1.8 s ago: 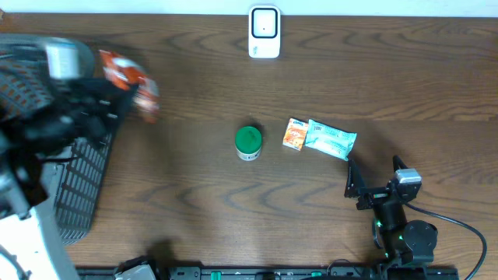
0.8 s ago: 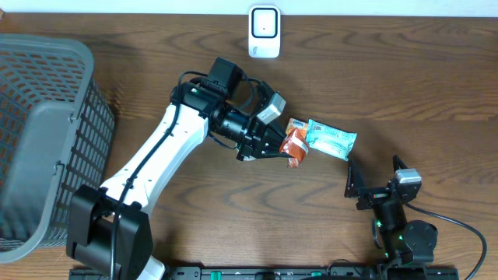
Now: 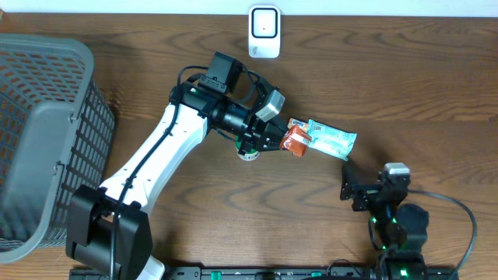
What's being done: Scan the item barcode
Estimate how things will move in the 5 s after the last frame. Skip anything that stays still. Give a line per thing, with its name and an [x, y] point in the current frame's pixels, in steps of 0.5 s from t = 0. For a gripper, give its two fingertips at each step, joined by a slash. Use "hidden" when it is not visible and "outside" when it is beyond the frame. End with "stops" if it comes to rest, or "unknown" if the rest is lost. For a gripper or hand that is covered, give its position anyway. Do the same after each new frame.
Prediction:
red snack bar wrapper: [296, 140] [294, 136] [284, 127] [264, 111] [255, 96] [258, 77] [216, 32] [214, 22] [213, 12] [209, 9] [209, 28]
robot's left gripper: [301, 144]/[300, 146] [298, 134]/[298, 136] [295, 130]/[294, 132] [258, 110]/[258, 111] [260, 99]/[260, 101] [263, 76]/[262, 78] [213, 34]/[214, 34] [209, 37]/[210, 37] outside [208, 28]/[209, 29] [231, 38]/[231, 39]
robot's right gripper: [345, 166]/[382, 164] [338, 179]/[372, 180] [337, 183]/[372, 184] stops

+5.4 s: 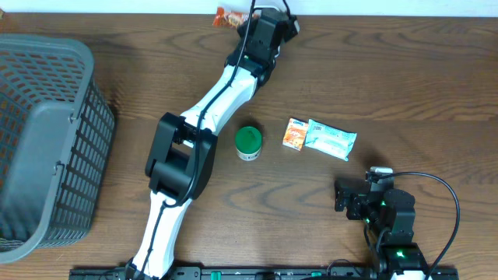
red snack bar wrapper: [240, 19] [245, 30] [251, 33] [258, 37] [295, 51] [298, 74] [312, 92] [308, 92] [309, 90] [323, 88] [349, 88]
robot's left gripper: [255, 22]/[256, 23] [259, 33]/[259, 34] [254, 26]/[254, 27] [274, 38]/[275, 39] [296, 45]/[298, 46] [300, 69]/[301, 68] [314, 87]/[315, 87] [312, 86]/[314, 86] [311, 85]/[312, 85] [311, 86]/[312, 85] [297, 75]/[326, 63]
robot's right gripper: [337, 183]/[372, 184] [337, 183]/[372, 184] [337, 183]/[372, 184] [340, 185]/[375, 183] [313, 177]/[339, 162] [308, 207]/[316, 171] [315, 154]/[332, 143] [308, 116]/[320, 106] [296, 122]/[304, 109] [300, 111]/[300, 111] [335, 105]/[335, 105]

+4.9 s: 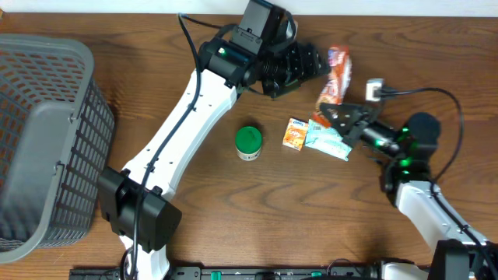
red snack bar wrapper: [334, 86] [422, 115] [484, 148] hidden [495, 127] hidden [495, 127] stops
small orange packet: [295, 134] [295, 134] [295, 134] [295, 134] [295, 134] [295, 134] [295, 134] [295, 134] [296, 135] [297, 126] [298, 117]
robot's left gripper: [301, 81]/[329, 68] [275, 82]/[307, 77] [283, 87]/[316, 86] [278, 89]/[312, 90] [271, 82]/[305, 86] [190, 24]/[239, 26] [119, 87]/[170, 80] [134, 119]/[177, 109] [132, 120]/[175, 110] [120, 124]/[164, 112] [117, 128]/[161, 117]
robot's right gripper: [324, 105]/[324, 105] [406, 129]/[406, 129] [487, 154]/[487, 154] outside outside [376, 96]/[394, 114] [313, 100]/[346, 91] [288, 135]/[309, 113] [283, 141]/[301, 114] [289, 141]/[300, 124] [284, 117]/[300, 106]

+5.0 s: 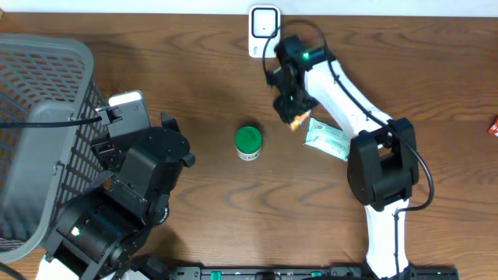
small orange packet: [298, 117] [299, 128] [290, 125] [279, 93] [272, 51] [264, 10] [259, 15] [340, 61] [420, 108] [485, 145] hidden
robot's left gripper: [117, 128]/[161, 117] [116, 141]/[160, 131] [123, 142]/[166, 134] stops
robot's right gripper: [284, 117]/[300, 106] [287, 127]/[307, 128] [278, 126]/[296, 128] [268, 71]/[282, 72] outside [255, 6]/[271, 4] [251, 16]/[267, 14] [322, 6]/[346, 4] [459, 93]/[481, 98] [496, 145]/outside [485, 106]/outside

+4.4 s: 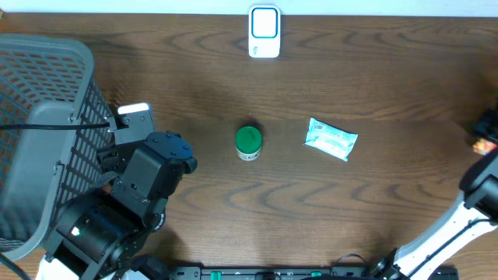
small orange packet: [485, 145] hidden hidden [496, 167] stops
robot's right gripper: [488, 140]/outside [487, 128]/outside [401, 38]/[441, 50] [276, 61]/[313, 56] [295, 106]/[332, 109] [255, 117]/[292, 119] [230, 124]/[267, 131] [225, 141]/[260, 149] [230, 153]/[258, 161] [239, 154]/[261, 160] [240, 128]/[263, 132]

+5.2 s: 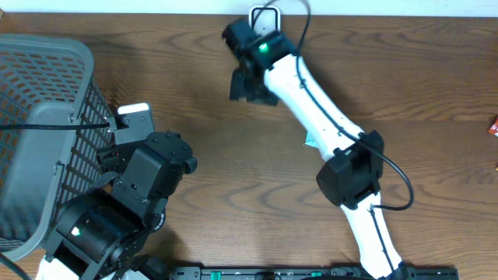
white jar with green lid: hidden hidden hidden hidden hidden hidden hidden [369, 90] [450, 114] [496, 140] hidden
robot's right gripper: [240, 94]/[264, 98] [246, 18]/[272, 18] [254, 13]/[280, 13] outside [257, 10]/[279, 13] [255, 22]/[277, 24] [280, 53]/[306, 53] [347, 93]/[373, 99] [450, 116]/[474, 130] outside [493, 132]/outside

